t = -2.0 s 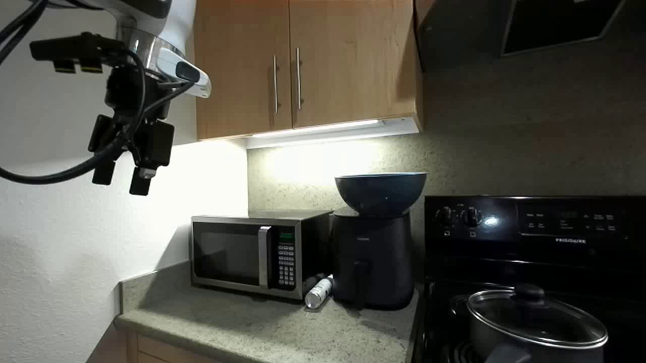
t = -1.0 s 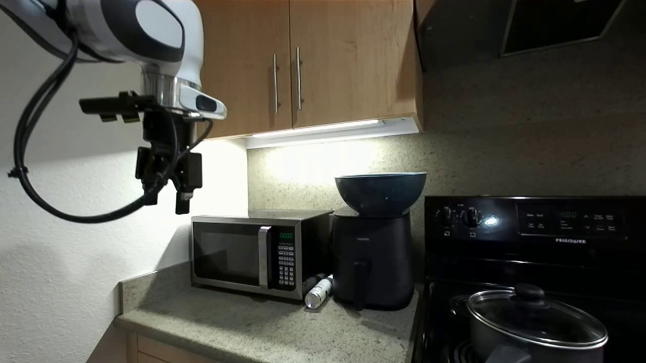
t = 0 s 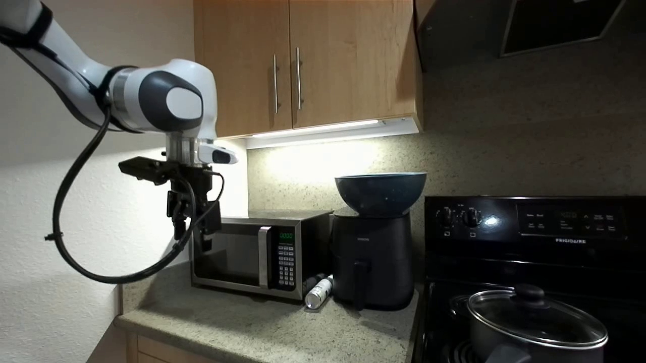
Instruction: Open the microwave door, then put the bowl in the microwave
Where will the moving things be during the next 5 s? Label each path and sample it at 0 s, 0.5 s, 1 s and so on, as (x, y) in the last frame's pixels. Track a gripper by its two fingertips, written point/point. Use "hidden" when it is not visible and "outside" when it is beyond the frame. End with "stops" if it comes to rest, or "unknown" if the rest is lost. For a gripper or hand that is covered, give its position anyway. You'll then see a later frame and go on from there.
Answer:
gripper: (205, 251)/(182, 240) (219, 296)/(198, 284) (219, 288)/(199, 275) (216, 274)/(200, 257) (244, 254)/(224, 239) (263, 251)/(243, 237) (261, 257)/(240, 242) (262, 255)/(242, 240) (281, 219)/(262, 207) (273, 226)/(254, 214) (272, 242)/(252, 231)

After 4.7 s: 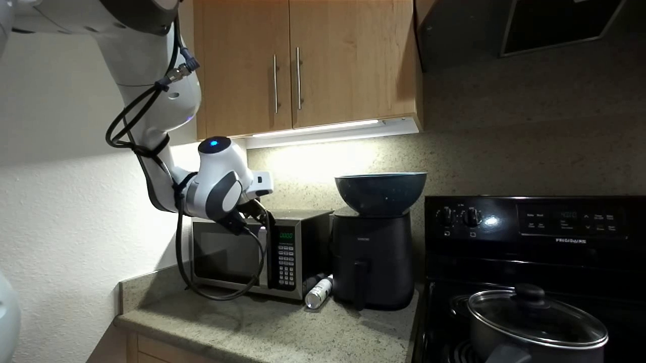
microwave door: (232, 255) (232, 255) (232, 255) (233, 255) (232, 256) (223, 260) (219, 261) (217, 261) (216, 262) (225, 259) (230, 257)
gripper: (269, 229)/(249, 217) (279, 249)/(259, 238) (280, 252)/(265, 244) (275, 248)/(266, 244) (268, 245)/(263, 243) (234, 252)/(231, 251) (231, 253)/(229, 253) (225, 254)/(219, 252) (221, 255)/(206, 250) (257, 251)/(234, 244) (268, 244)/(246, 238)

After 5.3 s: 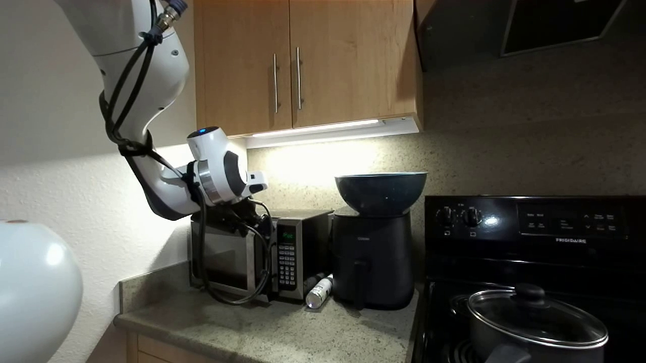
microwave door: (229, 257) (229, 257) (229, 257) (229, 257) (229, 257) (227, 258) (225, 259) (217, 261) (197, 266) (174, 269) (168, 270)
gripper: (268, 243)/(246, 237) (267, 212)/(245, 202) (266, 216)/(244, 206) (267, 219)/(246, 208) (273, 223)/(252, 213) (251, 250)/(229, 240) (244, 257)/(220, 247) (228, 260)/(203, 250) (190, 262)/(162, 253) (146, 262)/(114, 253) (139, 262)/(107, 252)

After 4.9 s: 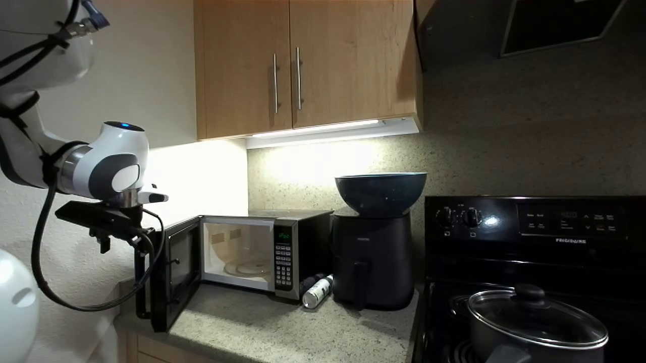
microwave door: (170, 270) (161, 271) stops
gripper: (139, 262)/(107, 252) (123, 234)/(94, 220) (121, 188)/(94, 173) (176, 185)/(155, 169) (260, 183)/(247, 162) (270, 184)/(257, 163) (347, 186)/(333, 164) (360, 185)/(346, 163) (362, 184)/(348, 162) (382, 173)/(369, 152) (381, 177)/(368, 157)

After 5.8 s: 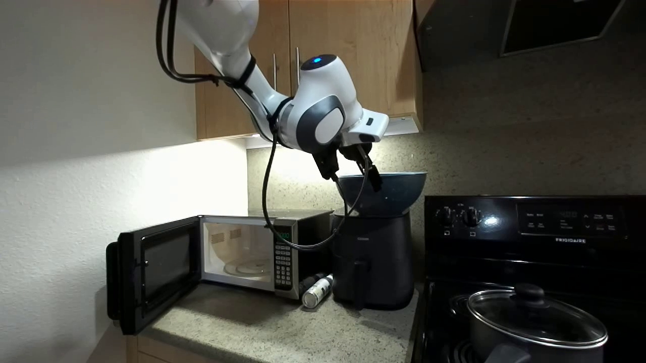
large blue bowl: (381, 193) (379, 192) (349, 190) (280, 185) (272, 185) (221, 240) (204, 264) (209, 262) (217, 257) (210, 256) (205, 254)
gripper: (377, 190)/(364, 170) (375, 194)/(367, 181) (360, 184)/(357, 180) (311, 170)/(309, 168) (310, 174)/(308, 172) (265, 224)/(263, 223) (253, 247)/(250, 245) (253, 253)/(250, 251) (256, 247)/(254, 246) (246, 257)/(245, 255) (240, 242)/(239, 240)

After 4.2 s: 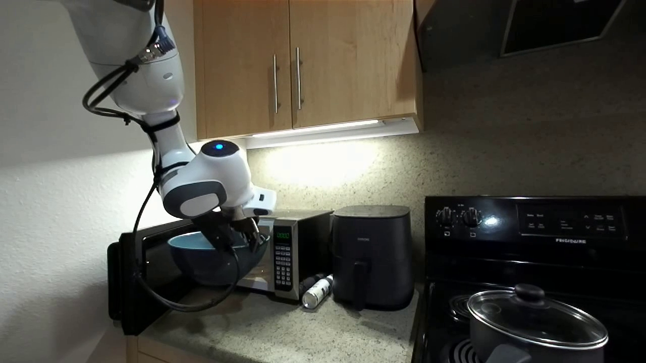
microwave door: (156, 272) (150, 272) (141, 272) stops
large blue bowl: (218, 256) (206, 256) (205, 253) (220, 250) (224, 250) (223, 261) (227, 251) (230, 252) (230, 252) (233, 250) (237, 252)
gripper: (255, 251)/(253, 249) (242, 250)/(240, 249) (243, 246)/(241, 245) (253, 248)/(252, 247) (260, 244)/(258, 242) (259, 255)/(258, 253) (264, 243)/(263, 242) (267, 245)/(265, 244) (259, 249)/(258, 248) (263, 241)/(262, 240) (261, 255)/(261, 253)

